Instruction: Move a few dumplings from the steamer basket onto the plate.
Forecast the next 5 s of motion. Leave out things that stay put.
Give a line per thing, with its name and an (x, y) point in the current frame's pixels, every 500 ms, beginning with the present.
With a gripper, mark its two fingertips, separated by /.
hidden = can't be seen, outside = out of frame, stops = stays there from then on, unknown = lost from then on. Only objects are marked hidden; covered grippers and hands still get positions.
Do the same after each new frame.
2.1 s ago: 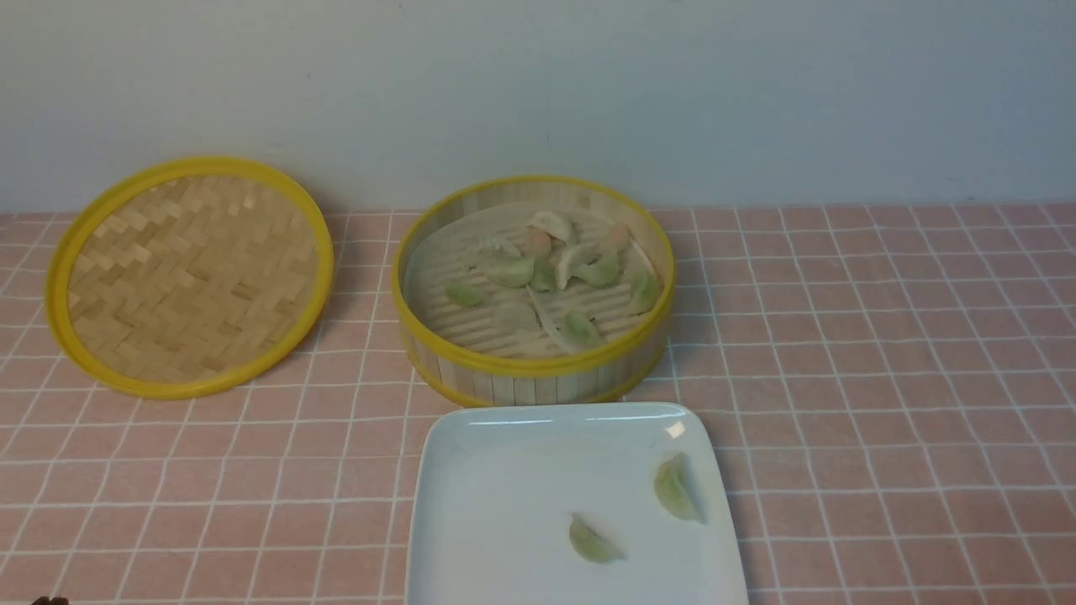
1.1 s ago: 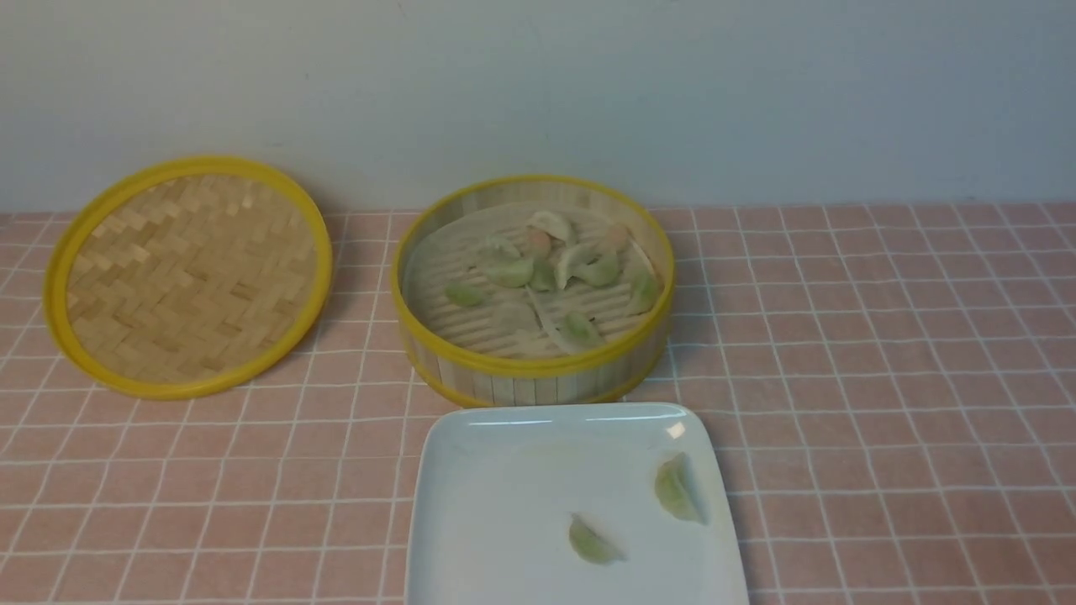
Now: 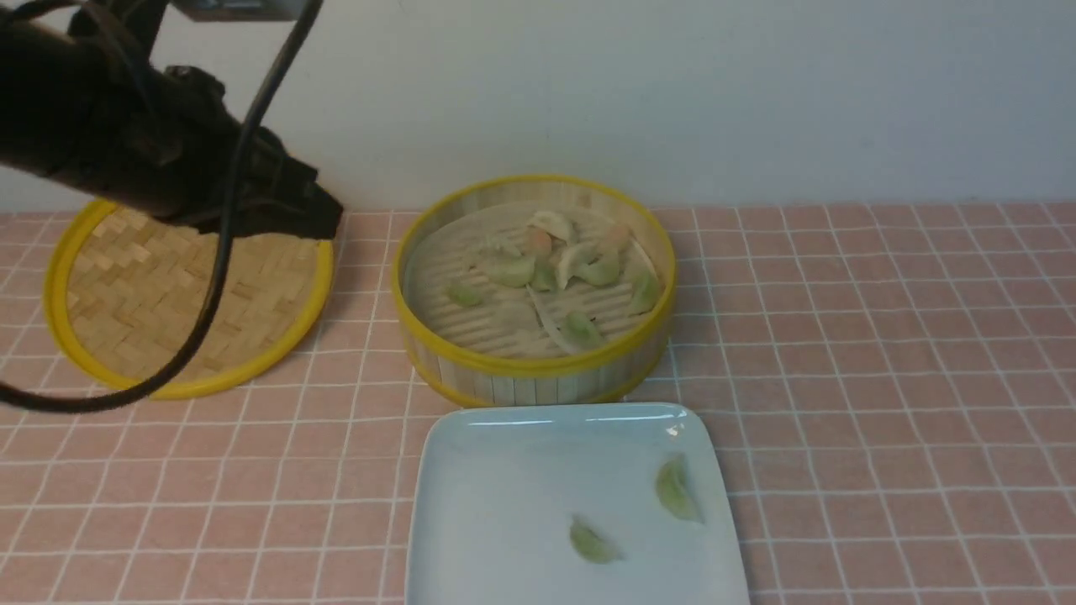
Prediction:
pale pinkish dumpling: (516, 316) (516, 316) hidden hidden (493, 158) (467, 468) (478, 506) (491, 490) stops
green dumpling: (580, 329) (580, 329) (580, 329) (580, 329) (580, 329) (580, 329) hidden (580, 329) (580, 329) (575, 362) (565, 417)
robot's left gripper: (340, 223)/(340, 223) (499, 231)/(502, 233) (506, 289)/(540, 314) (510, 300)/(529, 312) (487, 145)/(506, 154) (485, 495)/(502, 509) (444, 453)/(481, 480) (195, 400)/(195, 400) (24, 559)/(24, 559) outside outside
robot's right gripper: outside outside outside outside outside outside (930, 221)/(930, 221) (636, 227)/(644, 224) (549, 317)/(589, 294) (554, 330)/(575, 319) (502, 254)/(529, 245)

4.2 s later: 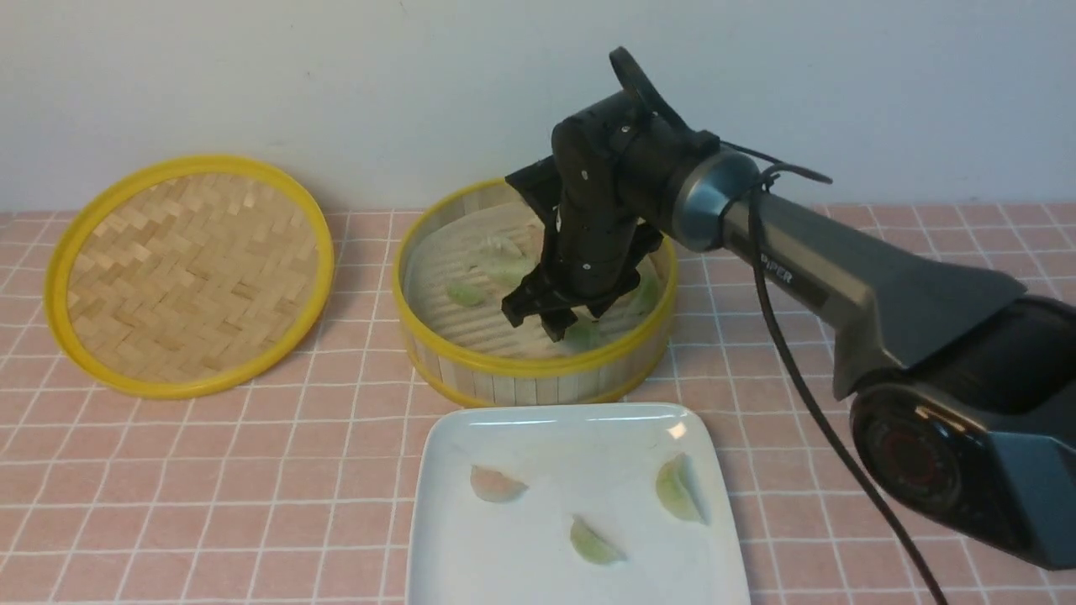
green dumpling: (580, 329) (571, 384) (562, 439) (562, 524) (560, 586) stops
robot's left gripper: outside outside outside outside outside (31, 273)/(31, 273) (61, 292)/(61, 292) (68, 304)/(68, 304) outside outside outside
robot's right gripper: (552, 330)/(589, 310) (543, 274)/(565, 264) (526, 429)/(551, 414) (516, 507)/(574, 474) (581, 236)/(596, 229) outside outside outside stops

